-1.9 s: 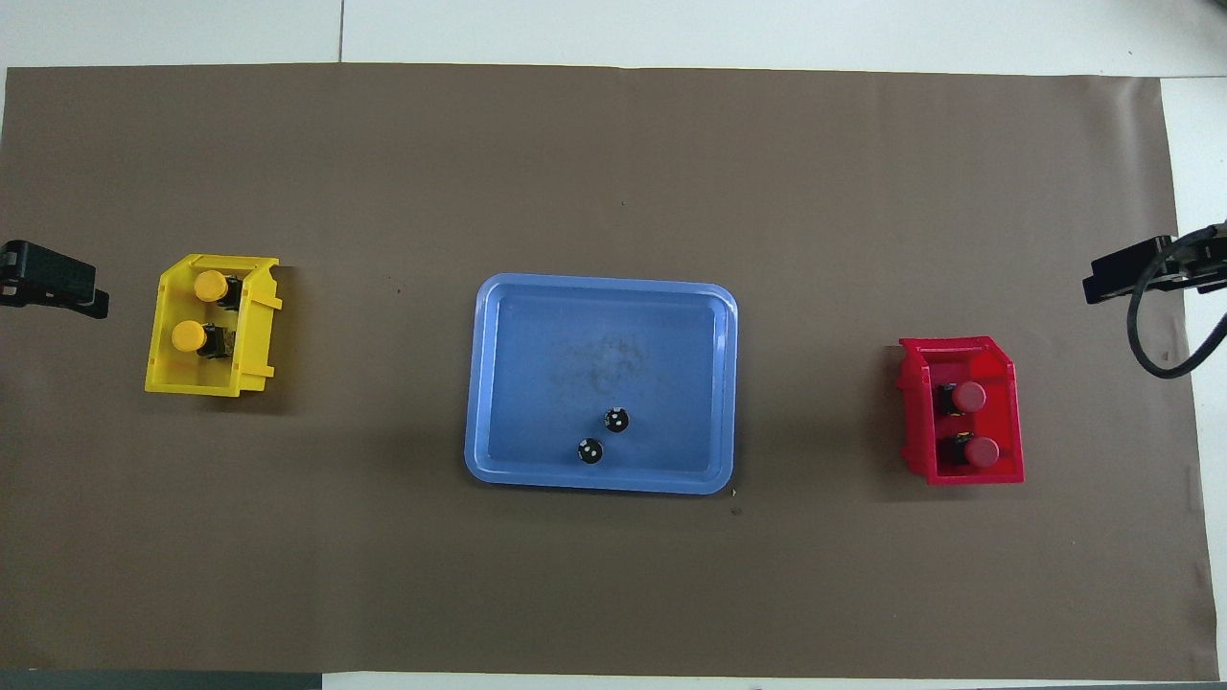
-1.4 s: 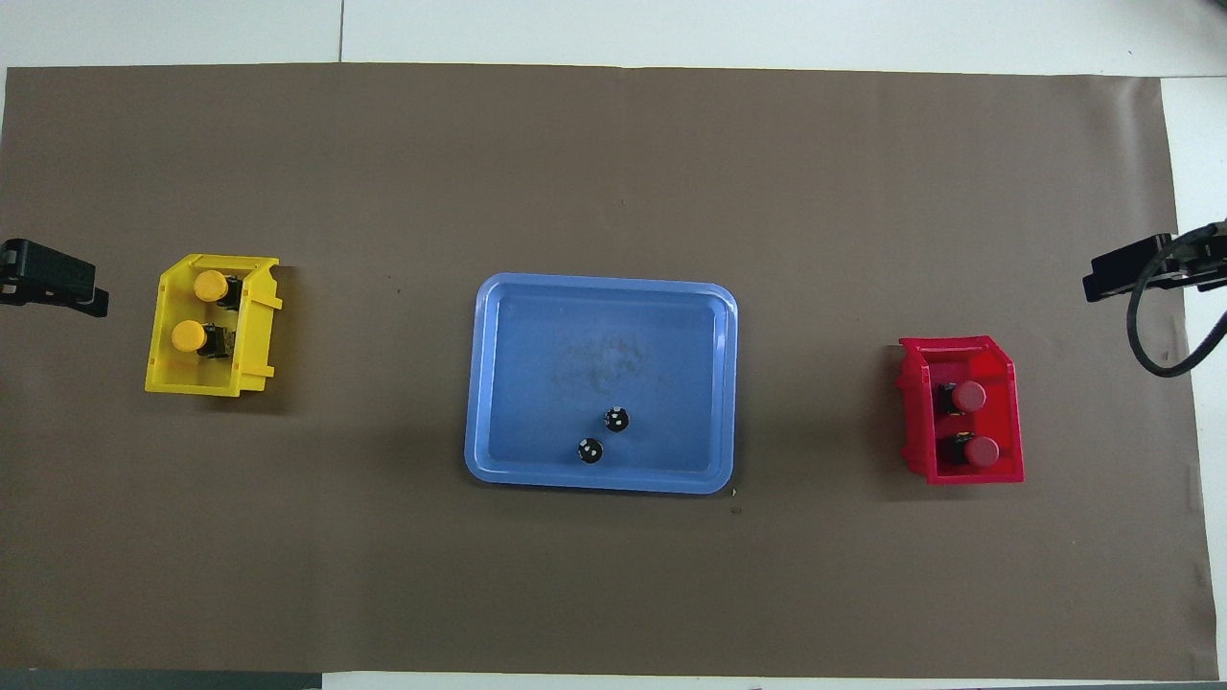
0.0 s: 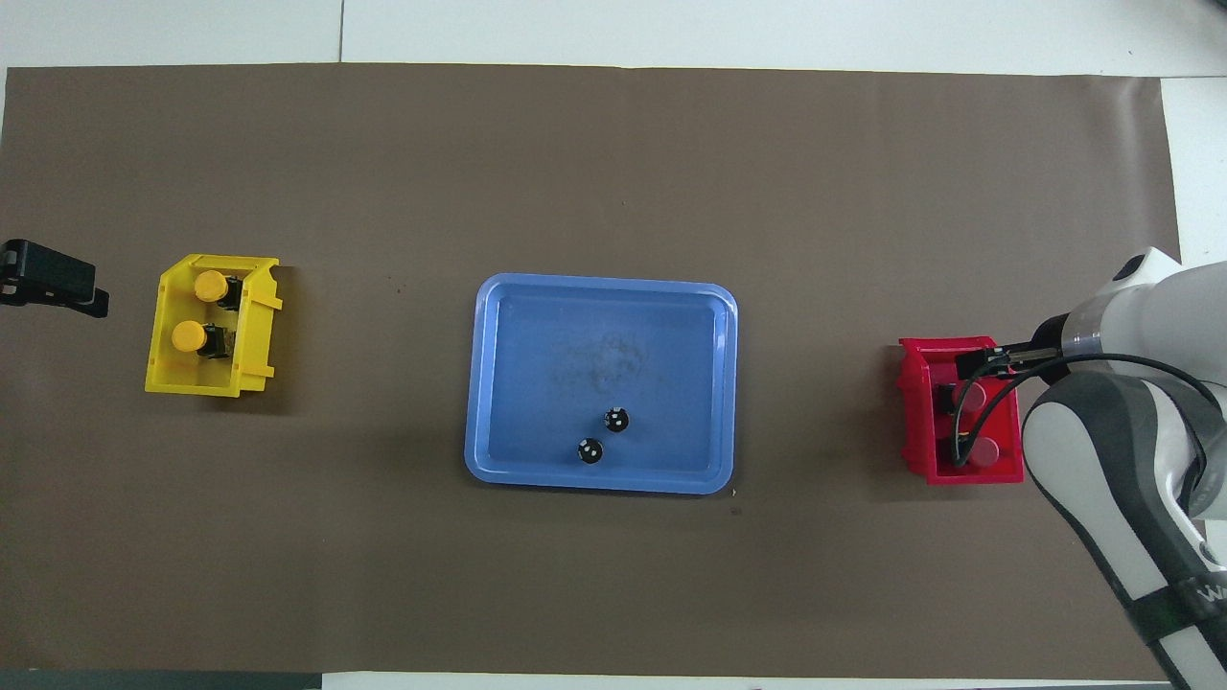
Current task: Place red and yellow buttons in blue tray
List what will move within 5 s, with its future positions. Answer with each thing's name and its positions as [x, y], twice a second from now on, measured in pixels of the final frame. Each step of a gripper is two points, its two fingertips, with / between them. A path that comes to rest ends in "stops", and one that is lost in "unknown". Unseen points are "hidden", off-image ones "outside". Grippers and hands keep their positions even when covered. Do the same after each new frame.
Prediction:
red push button: [962, 397] [962, 397] [962, 397] [962, 397] [966, 377] [894, 327] [736, 311] [637, 346] [621, 357] stops
robot's left gripper: [92, 303]/outside [92, 303]/outside [93, 307]/outside [93, 309]/outside [93, 310]/outside [92, 310]/outside [96, 301]/outside [135, 271]/[39, 276] [197, 254]/[116, 258] [219, 249]/[158, 252] [220, 261]/[168, 265]
robot's right gripper: [1029, 364]/[963, 369] [1008, 377]/[951, 382] [993, 384]/[944, 388] [981, 389]/[949, 392] [997, 377]/[964, 380] [922, 296]/[886, 298] [719, 308]/[683, 308] [652, 341]/[620, 342] [648, 348]/[607, 349] [759, 289]/[708, 287] [988, 392]/[933, 398]

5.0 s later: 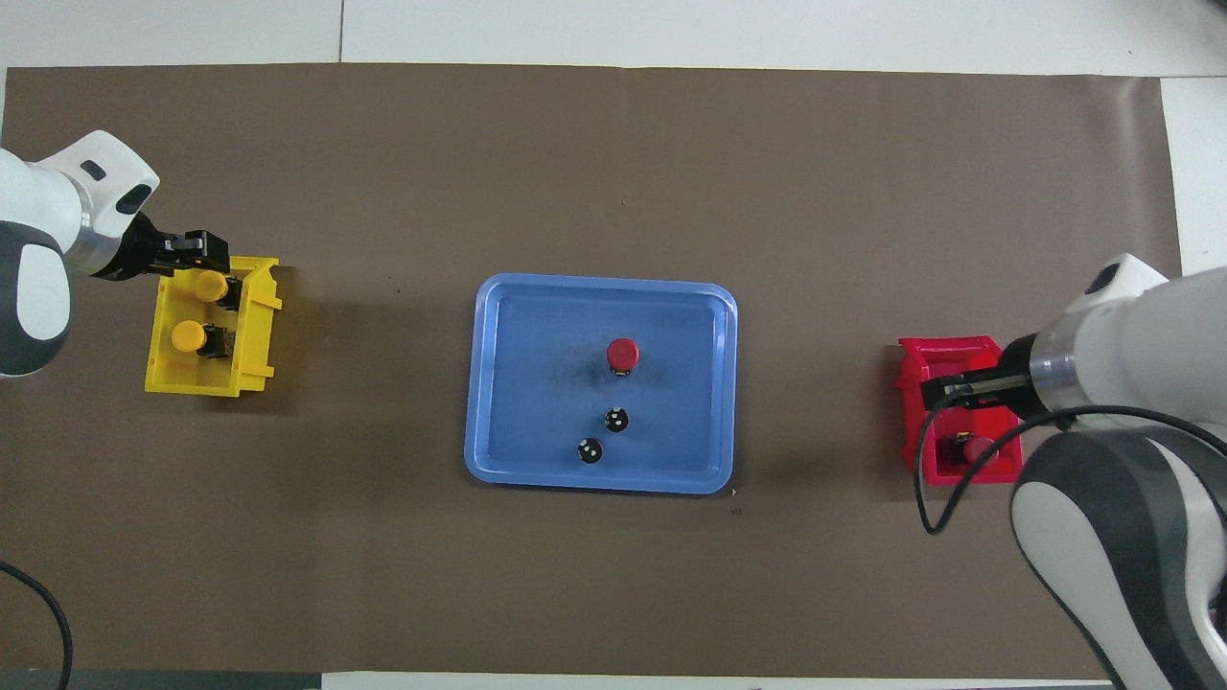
red push button: [972, 450] [972, 450] [972, 450] [972, 450] [972, 450] [972, 450] [972, 450] [972, 450] [978, 439] [970, 389] [852, 314]
yellow push button: [217, 289] [217, 289] [217, 289] [217, 289] [291, 270] [368, 249] [451, 249] [546, 309] [563, 345] stops
robot's left gripper: [221, 261]/[168, 265] [225, 270]/[176, 275] [229, 279]/[183, 283] [225, 280]/[189, 284] [218, 274]/[186, 277] [183, 214]/[147, 219] [492, 235]/[456, 243] [555, 293]/[522, 298] [571, 334]/[539, 338] [579, 320]/[517, 329] [416, 269]/[335, 279]
robot's right gripper: [991, 394]/[936, 400] [1077, 433]/[1026, 441] [1027, 421]/[980, 431] [1014, 427]/[970, 437] [1008, 435]/[964, 445] [1002, 439]/[961, 449] [998, 443]/[959, 453] [994, 449]/[958, 458] [997, 438]/[967, 446] [1030, 385]/[997, 394] [876, 316]/[842, 318]

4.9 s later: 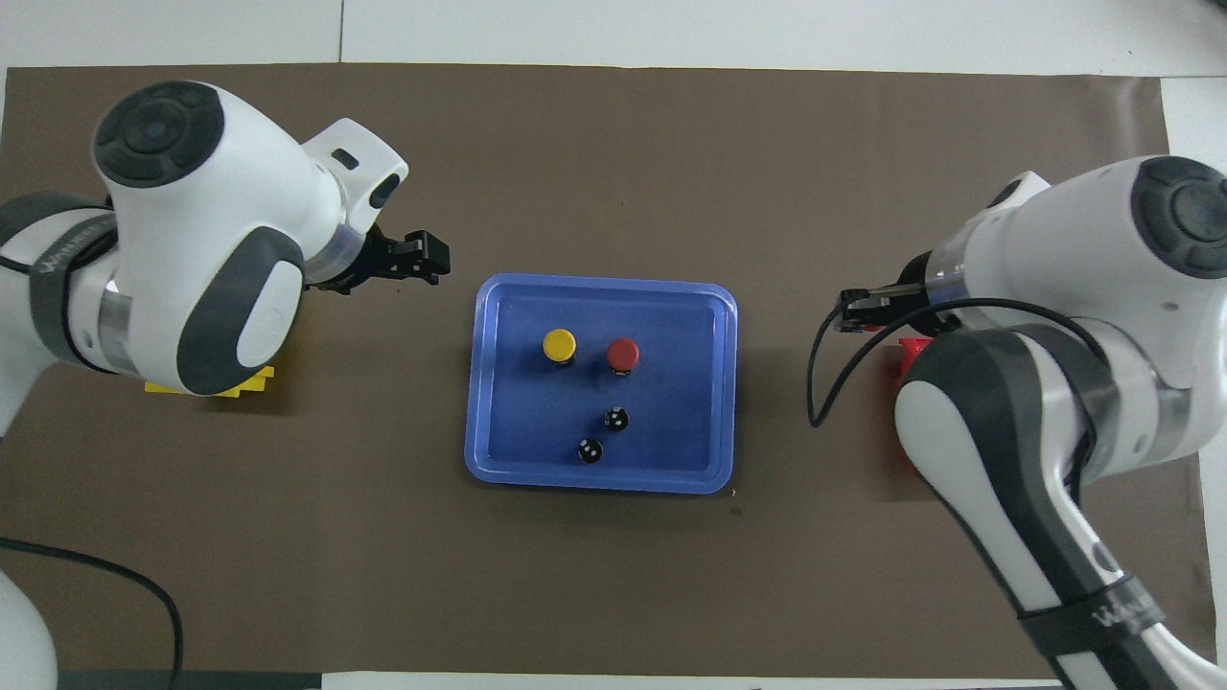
red push button: [872, 312] [717, 328] hidden hidden hidden hidden [696, 362] stops
yellow push button: hidden [197, 339] [197, 339] [197, 339] [197, 339] [197, 339] [197, 339] [185, 323] [317, 305] [455, 311] [508, 338]
robot's left gripper: [443, 275]/[362, 286] [276, 252]/[196, 258] [188, 280]/[118, 284] [200, 321]/[147, 324] [209, 328]/[161, 331] [206, 331]/[159, 334] [210, 334]/[164, 337] [195, 325]/[164, 327] [246, 265]/[209, 268] [494, 300]/[461, 303] [516, 331]/[485, 334]
robot's right gripper: [906, 321]/[872, 324] [746, 328]/[713, 329] [729, 345]/[697, 347] [712, 364]/[681, 367] [707, 363]/[671, 367] [737, 321]/[684, 324] [963, 295]/[874, 287] [1186, 291]/[1074, 276] outside/[1155, 309] outside outside/[1217, 327]

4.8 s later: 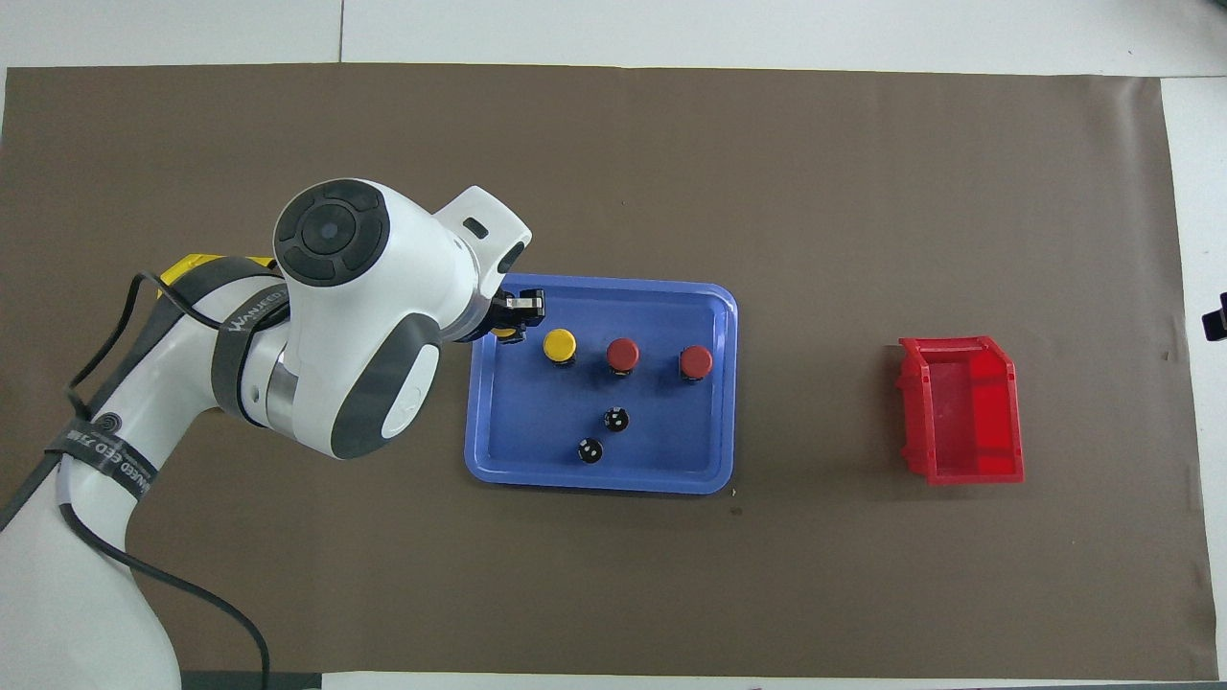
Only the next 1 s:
robot's left gripper: [516, 318]/[484, 321] [514, 338]/[484, 341] [526, 333]/[466, 338]

